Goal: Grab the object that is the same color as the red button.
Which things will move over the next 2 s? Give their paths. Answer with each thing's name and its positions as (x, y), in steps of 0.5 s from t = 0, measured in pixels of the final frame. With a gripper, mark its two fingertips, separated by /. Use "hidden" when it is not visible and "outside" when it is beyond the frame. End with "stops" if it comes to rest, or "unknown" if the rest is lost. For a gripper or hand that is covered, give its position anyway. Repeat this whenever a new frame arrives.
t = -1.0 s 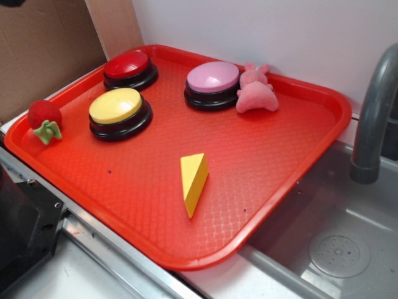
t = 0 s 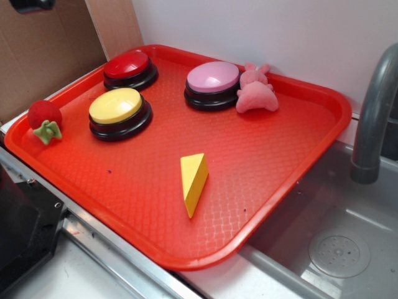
red plush strawberry: (45, 120) (45, 120) (45, 120) (47, 120) (50, 113)
robot's right gripper: outside/(42, 15) outside/(47, 40) (3, 97)/(49, 81) (27, 123)/(68, 107) (38, 130)/(70, 117)

